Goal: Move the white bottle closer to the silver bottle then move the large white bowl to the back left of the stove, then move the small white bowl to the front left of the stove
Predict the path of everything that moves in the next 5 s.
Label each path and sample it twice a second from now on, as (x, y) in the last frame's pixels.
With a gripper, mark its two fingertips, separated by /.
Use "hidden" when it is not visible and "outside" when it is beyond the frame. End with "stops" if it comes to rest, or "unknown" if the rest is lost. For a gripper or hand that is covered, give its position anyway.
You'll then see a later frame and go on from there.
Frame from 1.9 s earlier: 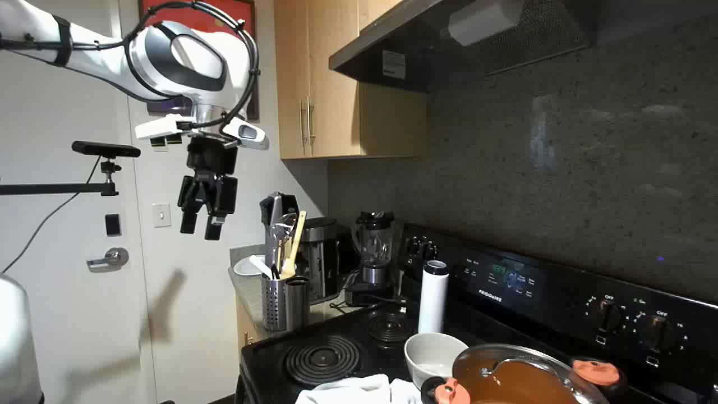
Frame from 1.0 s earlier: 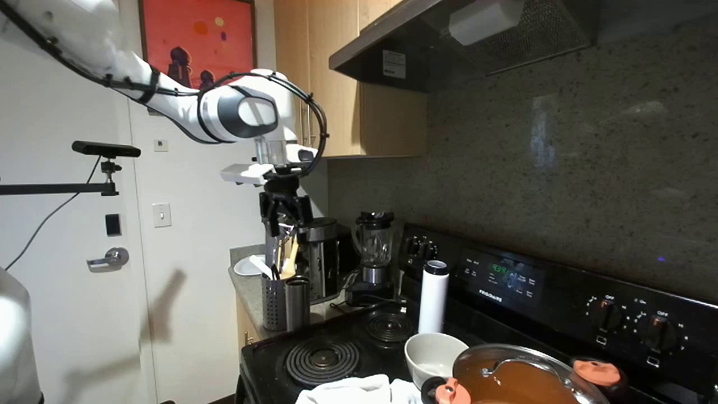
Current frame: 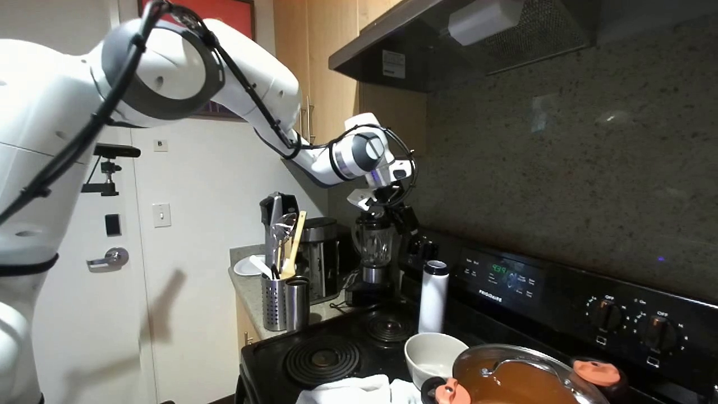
white bottle: (433, 300) (433, 300) (433, 300) (433, 300) (434, 300) (435, 300) (428, 288) (391, 255) (349, 240) (324, 249) (313, 260)
gripper: (416, 240)/(402, 233) (430, 252)/(421, 244) (441, 267)/(435, 257) (441, 278)/(436, 268) (439, 282)/(436, 274) (438, 280)/(437, 279) (432, 274)/(431, 273) (397, 229)/(396, 229) (351, 212)/(350, 212) (327, 223)/(325, 223) (316, 233)/(314, 234)

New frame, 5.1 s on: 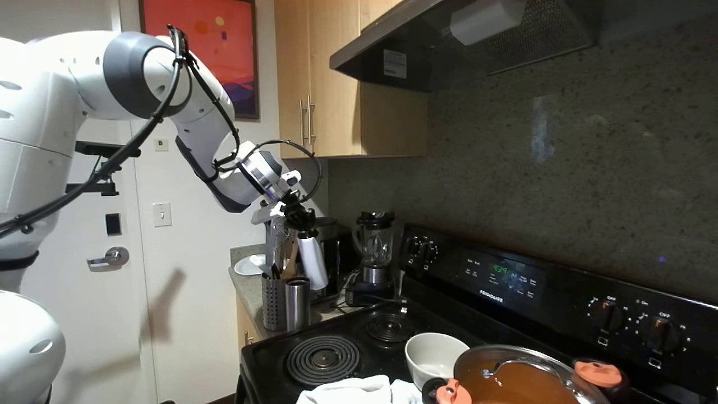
white bottle: (312, 261) (310, 268) (316, 261) (316, 267) (316, 272) (317, 278) (318, 284) (319, 287) (320, 290) stops
gripper: (316, 234)/(314, 235) (314, 241)/(312, 242) (321, 237)/(319, 237) (324, 238)/(322, 239) (322, 247)/(320, 247) (324, 254)/(322, 254) (326, 259)/(324, 259) (327, 263)/(326, 263) (327, 265)/(326, 265) stops

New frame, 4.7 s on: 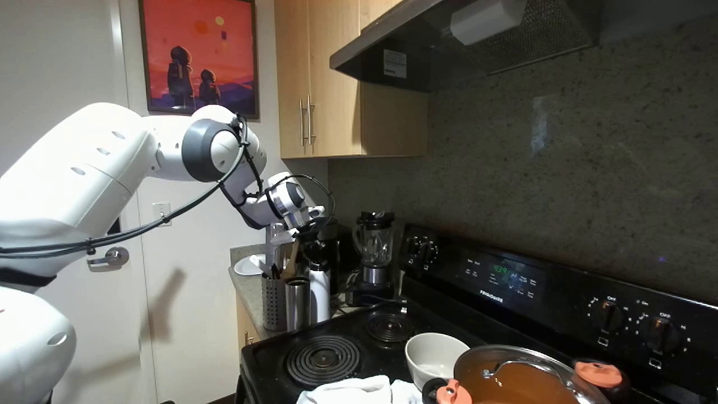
gripper: (326, 270)/(325, 270) (328, 270)/(322, 270) (331, 267)/(318, 267) (333, 260)/(319, 261) (335, 245)/(321, 246) (358, 229)/(345, 229) (393, 238)/(380, 238) (394, 262)/(384, 260) (384, 303)/(378, 294) (399, 348)/(391, 329) (403, 403)/(393, 377)

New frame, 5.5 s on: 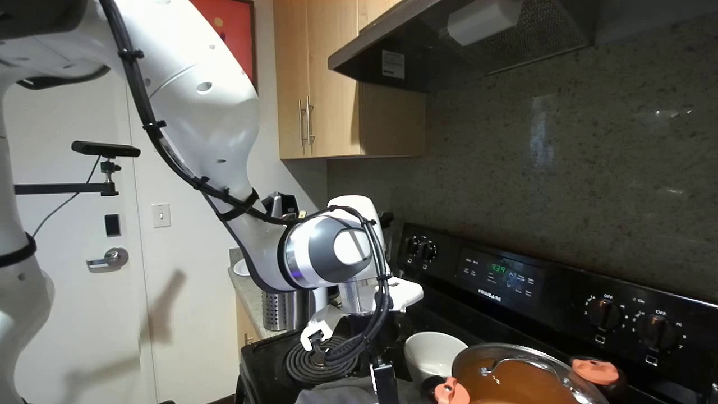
large white bowl: hidden hidden hidden hidden (363, 372) (367, 272) (379, 250) (379, 248) (376, 252) (379, 264) (384, 279)
gripper: outside/(389, 403) outside outside outside (354, 341)/(353, 340) (344, 249)/(343, 249) (352, 237)/(351, 237) (349, 240)/(348, 241) (342, 249)/(341, 249) (347, 260)/(345, 261) (351, 272)/(349, 272)

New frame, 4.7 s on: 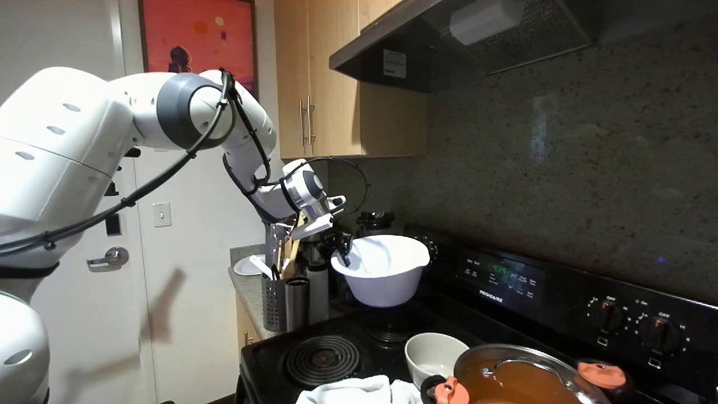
large white bowl: (380, 268) (386, 284) (388, 297) (392, 307) stops
gripper: (348, 264)/(346, 265) (352, 276)/(350, 276) (353, 287)/(351, 287) (360, 294)/(355, 294) (368, 283)/(350, 285) (372, 254)/(350, 254) (390, 241)/(370, 239) (398, 261)/(373, 258) (404, 288)/(373, 286) (405, 292)/(374, 290) (409, 318)/(377, 316)

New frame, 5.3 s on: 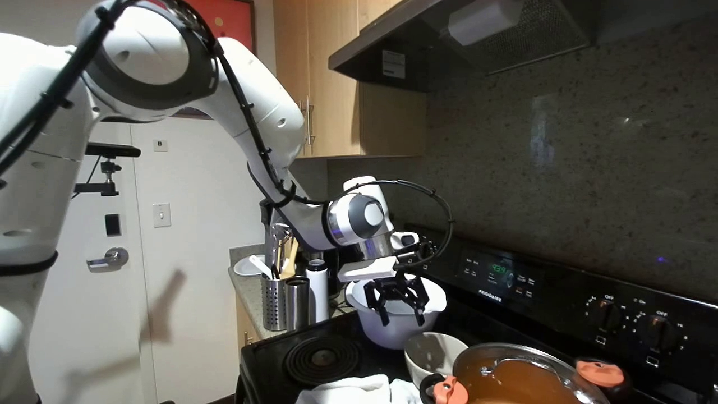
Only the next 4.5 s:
small white bowl: (436, 361) (436, 362) (437, 364) (440, 367) (438, 370) (441, 359) (430, 348) (415, 335) (392, 330) (361, 340)
gripper: (421, 322)/(388, 323) (428, 347)/(394, 346) (429, 367)/(402, 365) (416, 368)/(408, 367) (414, 363)/(410, 362) (416, 351)/(412, 350) (403, 337)/(400, 337) (392, 327)/(388, 327) (365, 316)/(361, 316) (333, 330)/(329, 330)

